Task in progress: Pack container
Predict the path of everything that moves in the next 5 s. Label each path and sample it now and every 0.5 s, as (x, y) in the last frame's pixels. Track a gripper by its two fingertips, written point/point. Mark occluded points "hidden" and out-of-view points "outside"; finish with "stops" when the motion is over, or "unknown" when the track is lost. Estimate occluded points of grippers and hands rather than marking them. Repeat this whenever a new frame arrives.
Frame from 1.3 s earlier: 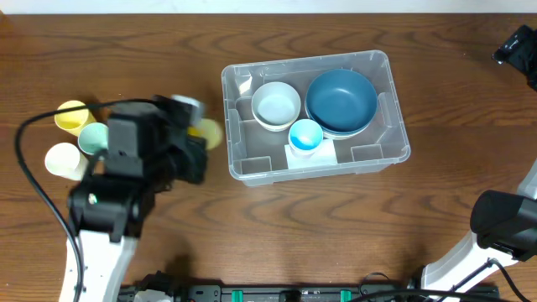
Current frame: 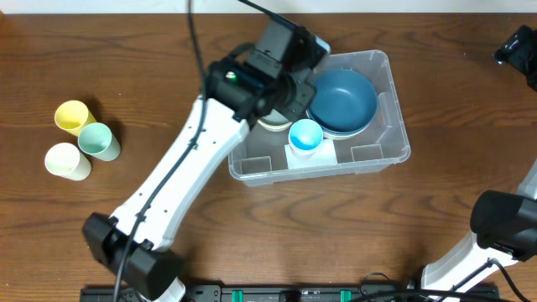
mint green cup: (99, 142) (99, 142) (99, 142) (99, 142) hidden hidden (99, 142) (104, 141) (136, 126) (187, 97) hidden
robot's left gripper: (298, 92)/(299, 92) (314, 132)/(315, 133) (312, 138)/(312, 139) (304, 125)/(321, 148) (241, 82)/(274, 100) (96, 82)/(136, 72) (88, 130)/(120, 113) (110, 136)/(136, 123) (139, 126)/(140, 126) (194, 90)/(195, 90) (250, 117)/(251, 118)

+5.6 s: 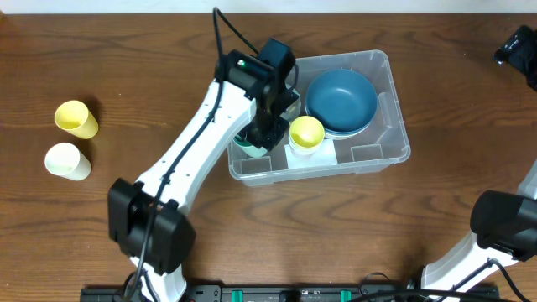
mint green cup: (251, 142) (250, 149) (249, 157) (253, 155) stops
yellow cup: (76, 119) (76, 119) (76, 119) (76, 119) (76, 119) (76, 119) (76, 119) (91, 112) (109, 104) hidden (250, 121)
robot's left gripper: (262, 142)/(262, 142) (263, 152)/(264, 152) (260, 161)/(262, 162) (258, 138)/(277, 150) (169, 66)/(198, 69) (71, 84)/(96, 73) (69, 101)/(91, 90) (79, 114)/(97, 104) (106, 109)/(107, 109) (184, 47)/(185, 47) (261, 115)/(262, 115)

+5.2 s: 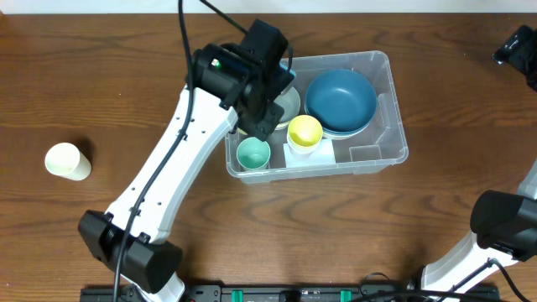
yellow cup: (250, 121) (248, 139) (249, 150) stops
white cup: (67, 161) (67, 161) (67, 161) (67, 161) (67, 161) (67, 161) (67, 161) (70, 160) (90, 151) (135, 127) (173, 103)
robot's left gripper: (256, 124)/(257, 124) (256, 144)/(257, 145) (254, 145)/(266, 153) (252, 122)/(279, 139) (82, 85)/(131, 73) (41, 145)/(73, 117) (60, 150)/(90, 127) (78, 155)/(99, 141) (98, 145)/(99, 144) (165, 119)/(166, 118) (197, 96)/(198, 96)

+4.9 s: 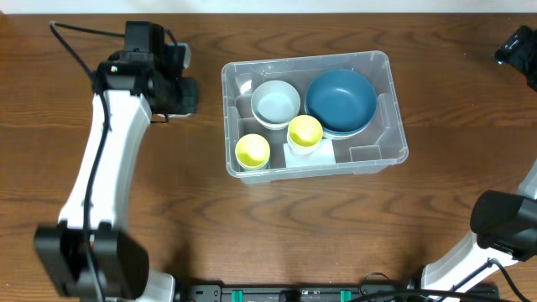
white cup: (173, 103) hidden hidden hidden (250, 154) (251, 153) stops
robot's left gripper: (188, 99)/(189, 99) (233, 125)/(234, 126) (254, 143)/(255, 144) (256, 149)/(256, 149) (246, 142)/(266, 157) (235, 124)/(265, 143) (137, 178)/(195, 207) (111, 215)/(171, 245) (150, 136)/(208, 168) (184, 145)/(227, 173) (177, 150)/(222, 171)

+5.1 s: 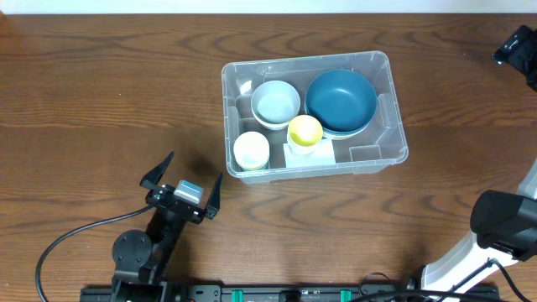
robot's left gripper: (173, 153)/(218, 172) (173, 164)/(215, 181) (168, 164)/(211, 179) stops
robot's right gripper: (507, 59)/outside (507, 59)/outside (507, 59)/outside (507, 59)/outside (448, 51)/(494, 74) (348, 18)/(401, 22) outside (472, 80)/(524, 98) (439, 143)/(485, 155) (419, 151)/(468, 158) (395, 161)/(444, 159)

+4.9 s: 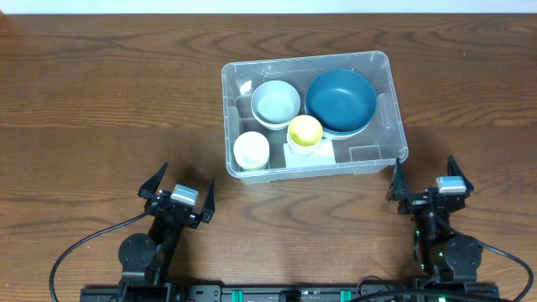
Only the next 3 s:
robot's right gripper: (397, 159)/(447, 157) (393, 165)/(441, 163) (390, 168)/(438, 165) stops

